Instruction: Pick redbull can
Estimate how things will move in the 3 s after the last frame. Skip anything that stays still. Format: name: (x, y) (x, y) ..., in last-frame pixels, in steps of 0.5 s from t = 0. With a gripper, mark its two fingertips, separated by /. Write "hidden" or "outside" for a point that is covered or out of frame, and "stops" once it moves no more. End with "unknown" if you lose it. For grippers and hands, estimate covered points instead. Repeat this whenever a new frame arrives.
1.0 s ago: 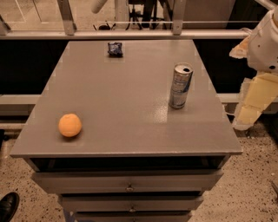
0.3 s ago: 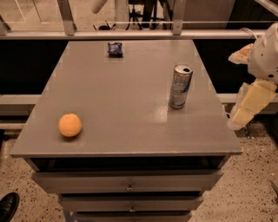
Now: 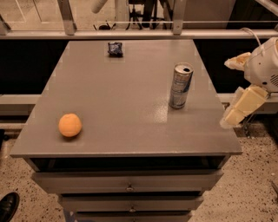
silver and blue Red Bull can: (181, 86) (181, 86) (181, 86) (180, 86) (178, 86) (182, 82) (190, 69)
robot gripper: (223, 124)/(225, 64) (208, 119)/(217, 64) (190, 114)/(204, 65) (174, 108)/(190, 66) (163, 96)/(177, 71) (168, 85)/(181, 66) (177, 71)/(191, 54)

